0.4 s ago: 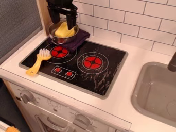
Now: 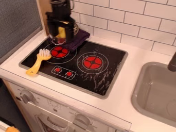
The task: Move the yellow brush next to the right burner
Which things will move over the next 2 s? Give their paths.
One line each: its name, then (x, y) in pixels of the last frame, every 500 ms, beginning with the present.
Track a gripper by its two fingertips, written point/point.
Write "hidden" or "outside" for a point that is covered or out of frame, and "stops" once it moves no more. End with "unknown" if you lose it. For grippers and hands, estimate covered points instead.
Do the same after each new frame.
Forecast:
yellow brush: (39, 62) (39, 62) (39, 62) (43, 62) (62, 63)
black gripper: (54, 36)/(70, 42) (31, 48)/(47, 54) (31, 64)/(47, 71) (38, 62)/(48, 68) (57, 63)/(65, 68)

